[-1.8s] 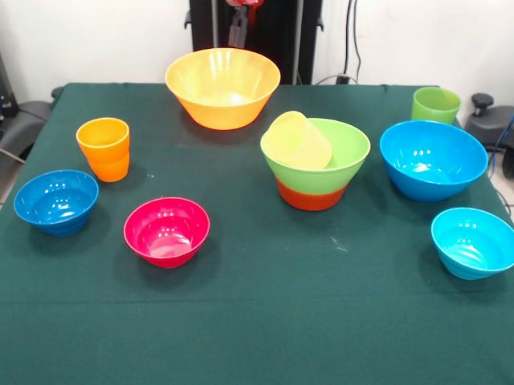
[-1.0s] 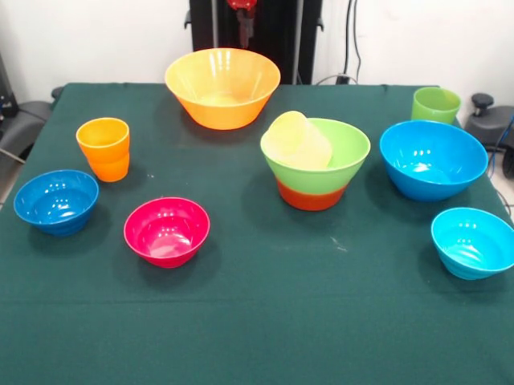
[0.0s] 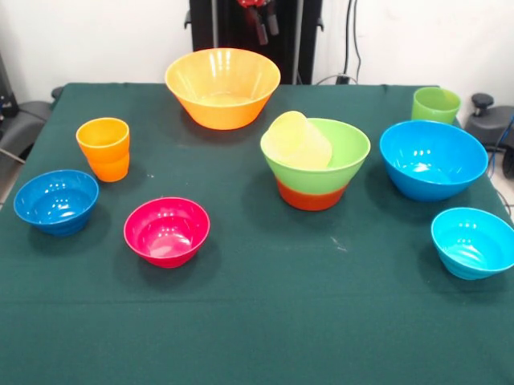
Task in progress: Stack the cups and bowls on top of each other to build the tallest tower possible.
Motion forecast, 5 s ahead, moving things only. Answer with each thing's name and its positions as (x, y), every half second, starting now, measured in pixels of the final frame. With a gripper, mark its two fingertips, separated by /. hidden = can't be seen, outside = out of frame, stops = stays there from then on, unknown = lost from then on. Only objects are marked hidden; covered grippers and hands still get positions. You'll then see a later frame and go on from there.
gripper: (277, 33)/(269, 40) (286, 37)/(279, 41) (284, 44)/(277, 45) (279, 54)/(271, 51) (273, 64)/(267, 60) (265, 75)/(263, 73) (254, 77)/(253, 77) (243, 80)/(242, 81) (235, 71)/(235, 74) (216, 47)/(216, 55) (214, 46)/(212, 54)

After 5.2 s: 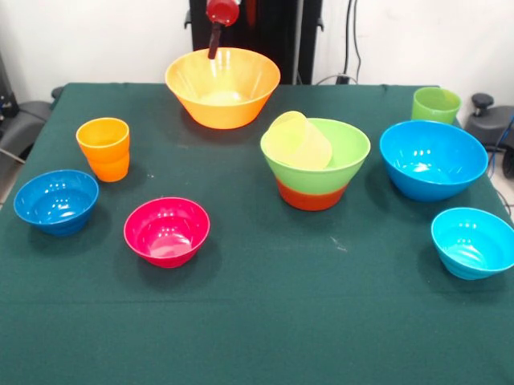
gripper: (215, 47)/(214, 55) (216, 47)/(214, 55) (217, 43)/(216, 53) (219, 38)/(218, 49) (220, 33)/(219, 44) (239, 32)/(234, 45) (263, 22)/(257, 35) (282, 48)/(279, 58) (299, 44)/(297, 49) (292, 26)/(293, 30) (284, 33)/(283, 34)

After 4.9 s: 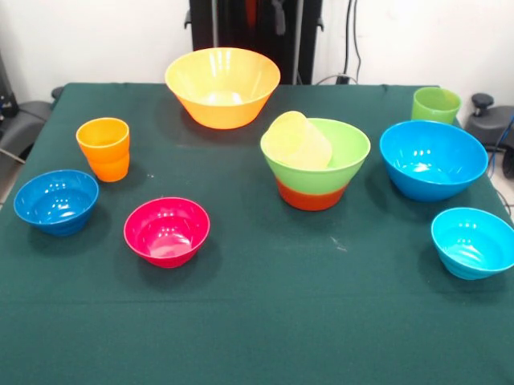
gripper: (284, 27)/(284, 30) (290, 40)/(290, 37) (306, 40)/(310, 26) (291, 45)/(298, 28) (288, 51)/(296, 36) (305, 47)/(308, 46) (339, 26)/(331, 33) (349, 27)/(342, 33) (314, 46)/(317, 52) (318, 41)/(321, 48) (319, 40)/(324, 47)

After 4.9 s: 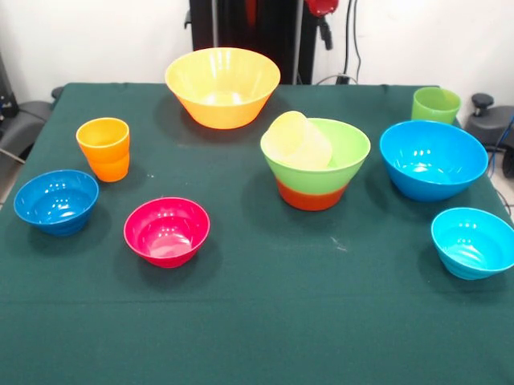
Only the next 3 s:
gripper: (326, 38)/(330, 45) (285, 39)/(294, 46) (251, 27)/(260, 34) (234, 32)/(240, 38) (230, 39)/(235, 45) (229, 53)/(235, 58) (235, 69)/(242, 73)

